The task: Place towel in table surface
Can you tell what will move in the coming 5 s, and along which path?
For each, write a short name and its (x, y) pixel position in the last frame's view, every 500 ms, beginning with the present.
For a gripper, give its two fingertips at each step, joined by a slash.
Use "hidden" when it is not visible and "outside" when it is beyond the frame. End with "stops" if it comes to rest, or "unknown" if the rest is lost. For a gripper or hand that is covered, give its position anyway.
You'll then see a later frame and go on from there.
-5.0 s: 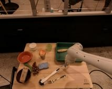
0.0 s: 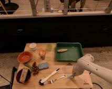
robot's right gripper: (75, 75)/(73, 74) (75, 75)/(73, 74) (75, 76)/(73, 74) (75, 76)/(73, 75) (75, 76)/(73, 75) (75, 76)/(73, 75) (75, 76)/(73, 75) (75, 76)/(73, 75) (75, 77)/(73, 76) (76, 78)/(72, 75) (80, 80)/(69, 72)

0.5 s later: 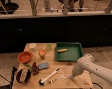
robot's right gripper: (75, 75)/(73, 74) (75, 76)/(73, 74) (75, 76)/(73, 75) (75, 76)/(73, 75) (75, 76)/(73, 75) (75, 76)/(73, 75) (75, 76)/(73, 75) (75, 77)/(73, 76) (76, 78)/(72, 75) (80, 80)/(69, 72) (81, 80)/(69, 72)

